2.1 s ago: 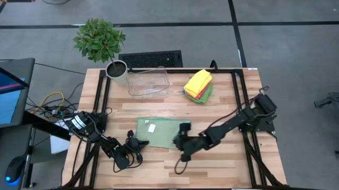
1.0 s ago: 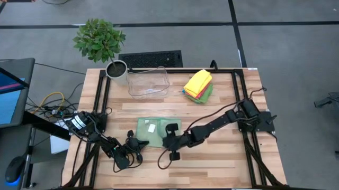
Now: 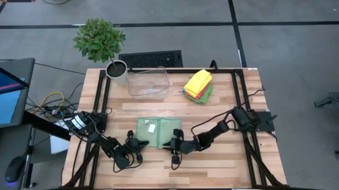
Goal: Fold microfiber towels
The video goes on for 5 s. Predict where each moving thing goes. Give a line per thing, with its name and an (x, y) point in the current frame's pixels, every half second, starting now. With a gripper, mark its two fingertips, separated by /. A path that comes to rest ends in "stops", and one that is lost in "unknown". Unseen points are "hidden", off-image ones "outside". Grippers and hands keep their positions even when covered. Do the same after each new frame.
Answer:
robot's left gripper: (149, 143)/(149, 143) (149, 143)/(149, 143) (149, 143)/(149, 143) (149, 143)/(149, 143) (149, 143)/(149, 143) (149, 142)/(149, 142) (150, 143)/(150, 143) (150, 141)/(150, 142) (148, 140)/(150, 145) (137, 142)/(138, 148) (137, 144)/(137, 149)
robot's right gripper: (163, 149)/(163, 145) (159, 145)/(160, 142) (158, 145)/(158, 143) (158, 132)/(159, 130) (162, 129)/(162, 127) (170, 121)/(170, 120) (166, 122)/(166, 121) (155, 143)/(155, 142) stops

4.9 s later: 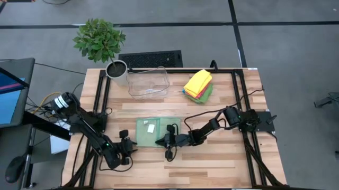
light green microfiber towel: (158, 132) (158, 132) (159, 133) (160, 133) (162, 133) (165, 133) (165, 133) (166, 133) (167, 133) stops
robot's left gripper: (137, 144)/(137, 149) (137, 145)/(137, 146) (139, 146)/(139, 146) (146, 144)/(146, 144) (155, 141)/(155, 141) (163, 146)/(163, 147) (168, 144)/(168, 144) (172, 146)/(172, 146) (172, 145)/(172, 146) (173, 144)/(173, 144) (176, 145)/(176, 145)
robot's right gripper: (156, 143)/(156, 142) (154, 144)/(155, 143) (159, 147)/(159, 146) (159, 148)/(159, 147) (167, 146)/(167, 146) (166, 147)/(166, 146) (166, 147)/(166, 146) (166, 147)/(166, 147) (166, 148)/(166, 146) (172, 147)/(173, 143) (181, 146)/(182, 141)

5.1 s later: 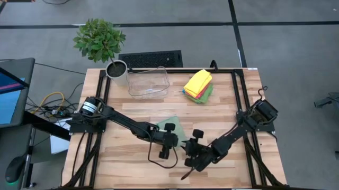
robot's left gripper: (176, 144)/(176, 144) (179, 144)/(179, 144) (181, 139)/(180, 140) (182, 138)/(182, 143) (183, 139)/(181, 146) (178, 137)/(176, 145) (163, 141)/(162, 148) (160, 141)/(161, 149) (160, 139)/(163, 145) (161, 137)/(162, 140) (164, 133)/(164, 133)
robot's right gripper: (181, 146)/(182, 141) (181, 145)/(183, 140) (181, 145)/(183, 141) (182, 145)/(184, 141) (184, 144)/(186, 139) (182, 143)/(184, 137) (180, 140)/(181, 134) (179, 140)/(181, 134) (179, 140)/(181, 134) (182, 138)/(183, 132) (182, 138)/(184, 133)

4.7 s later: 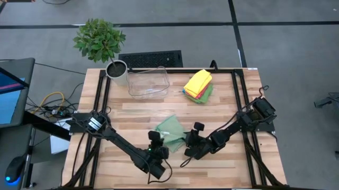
robot's left gripper: (163, 138)/(163, 139) (164, 129)/(164, 129) (166, 127)/(166, 128) (168, 115)/(168, 119) (159, 135)/(159, 136) (165, 128)/(165, 128) (168, 125)/(168, 125) (169, 122)/(169, 122) (170, 129)/(170, 129) stops
robot's right gripper: (182, 138)/(184, 132) (182, 138)/(184, 133) (182, 139)/(184, 134) (182, 139)/(184, 134) (182, 139)/(184, 134) (183, 138)/(184, 134) (178, 139)/(180, 134) (175, 139)/(176, 135) (178, 141)/(179, 138) (178, 142)/(179, 138) (169, 133)/(170, 130)

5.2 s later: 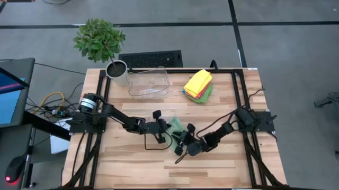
light green microfiber towel: (176, 136) (179, 136) (181, 137) (182, 139) (184, 141) (185, 142) (185, 142) (185, 142) (185, 142) (192, 143) (193, 139)
robot's left gripper: (171, 126)/(171, 126) (173, 131)/(173, 131) (174, 130)/(174, 130) (176, 126)/(176, 126) (173, 124)/(173, 124) (170, 122)/(170, 122) (167, 119)/(167, 124) (166, 126)/(166, 133) (169, 130)/(169, 136) (173, 130)/(174, 137) (183, 127)/(184, 133)
robot's right gripper: (172, 136)/(173, 133) (173, 137)/(175, 134) (176, 137)/(178, 135) (181, 142)/(183, 139) (184, 145)/(185, 142) (202, 142)/(204, 139) (202, 135)/(205, 132) (200, 144)/(203, 138) (200, 149)/(204, 144) (205, 151)/(209, 147) (205, 139)/(208, 134)

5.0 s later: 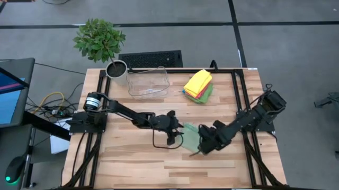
light green microfiber towel: (193, 139) (195, 138) (195, 138) (192, 134) (178, 127) (174, 123) stops
robot's left gripper: (183, 127)/(184, 133) (187, 127)/(187, 132) (186, 131)/(186, 134) (182, 130)/(182, 132) (165, 124)/(165, 125) (158, 117)/(158, 117) (164, 118)/(164, 119) (164, 115)/(164, 115) stops
robot's right gripper: (205, 139)/(208, 134) (206, 135)/(210, 131) (208, 141)/(210, 139) (206, 134)/(209, 132) (192, 127)/(194, 124) (193, 116)/(195, 113) (180, 118)/(182, 116) (177, 119)/(178, 116) (178, 120)/(180, 114) (179, 120)/(180, 116) (180, 119)/(181, 118)

